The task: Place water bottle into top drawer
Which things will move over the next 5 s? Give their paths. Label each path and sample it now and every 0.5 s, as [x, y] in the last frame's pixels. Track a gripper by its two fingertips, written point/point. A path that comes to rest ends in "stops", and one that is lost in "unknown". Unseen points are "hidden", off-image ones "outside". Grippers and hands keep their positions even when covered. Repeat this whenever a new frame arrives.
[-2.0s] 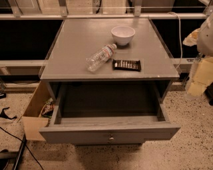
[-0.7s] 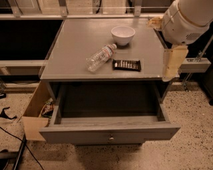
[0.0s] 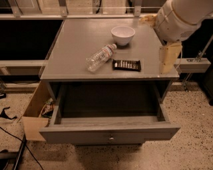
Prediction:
robot gripper: [139, 21]/[163, 72] [118, 20]/[149, 64] [105, 20]/[138, 58] [97, 20]/[131, 55] [89, 23]/[122, 54] [84, 26]/[116, 55] [82, 30]/[113, 56] [82, 35]/[112, 59] [86, 41]/[109, 59] [90, 46]/[106, 59] [92, 48]/[104, 59]

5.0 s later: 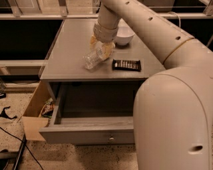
clear plastic water bottle: [98, 56] [98, 56] [98, 56] [103, 57] [110, 64] [117, 71] [118, 73] [126, 80] [135, 88] [138, 96] [139, 101]
robot gripper: [92, 48]/[104, 59] [92, 48]/[104, 59] [92, 48]/[104, 59] [96, 49]/[108, 60] [104, 56]/[115, 67] [110, 63]/[121, 75] [111, 65]/[122, 77] [120, 73]/[129, 86] [128, 81]/[136, 95] [132, 88]/[139, 102] [133, 93]/[140, 107]

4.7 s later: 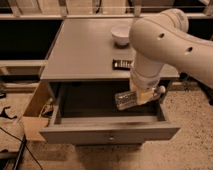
clear plastic water bottle: [139, 98] [139, 102] [136, 104] [132, 104] [127, 103] [126, 104] [125, 104] [124, 105] stops
robot gripper: [133, 90]/[139, 104] [133, 95]/[140, 109] [130, 96]/[137, 111] [126, 96]/[133, 111] [121, 96]/[129, 111] [120, 97]/[127, 111] [119, 97]/[126, 111] [118, 99]/[125, 112] stops

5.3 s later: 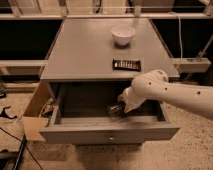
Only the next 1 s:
robot gripper: [118, 100]/[125, 112] [117, 97]/[128, 115] [114, 89]/[135, 121]

